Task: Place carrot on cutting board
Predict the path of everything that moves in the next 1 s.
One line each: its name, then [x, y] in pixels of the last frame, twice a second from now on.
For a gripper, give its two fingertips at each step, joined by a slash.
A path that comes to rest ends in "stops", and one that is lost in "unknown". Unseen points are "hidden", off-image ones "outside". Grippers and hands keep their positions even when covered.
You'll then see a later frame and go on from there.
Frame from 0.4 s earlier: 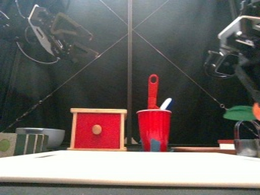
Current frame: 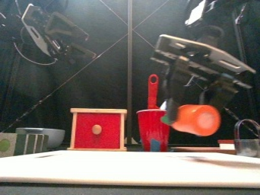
orange toy carrot: [193, 120] [152, 145] [163, 145]
robot's left gripper: [94, 51]/[85, 34] [88, 49]/[75, 30] [86, 43]/[73, 23]
robot's right gripper: [168, 112]/[202, 126] [127, 135]/[161, 148] [139, 142]/[175, 152]

